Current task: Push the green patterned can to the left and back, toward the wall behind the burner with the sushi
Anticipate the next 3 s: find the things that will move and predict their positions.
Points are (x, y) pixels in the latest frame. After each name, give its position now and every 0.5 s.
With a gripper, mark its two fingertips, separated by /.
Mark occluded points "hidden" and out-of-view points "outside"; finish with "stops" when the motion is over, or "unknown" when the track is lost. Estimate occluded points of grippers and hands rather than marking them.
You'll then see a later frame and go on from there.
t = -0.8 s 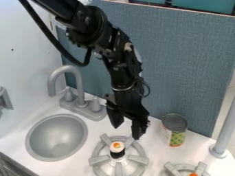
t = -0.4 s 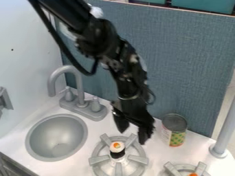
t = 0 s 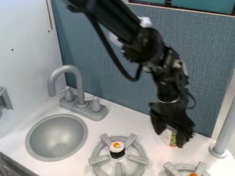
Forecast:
green patterned can: (174, 130) (174, 130) (174, 130) (174, 130) (169, 127) (151, 118) (140, 113)
black robot gripper: (159, 134)/(180, 147) (172, 136)/(193, 148) (185, 138)/(207, 148) (189, 142)/(211, 152) (181, 142)/(203, 151) (161, 136)/(183, 143) (151, 131)/(173, 138)

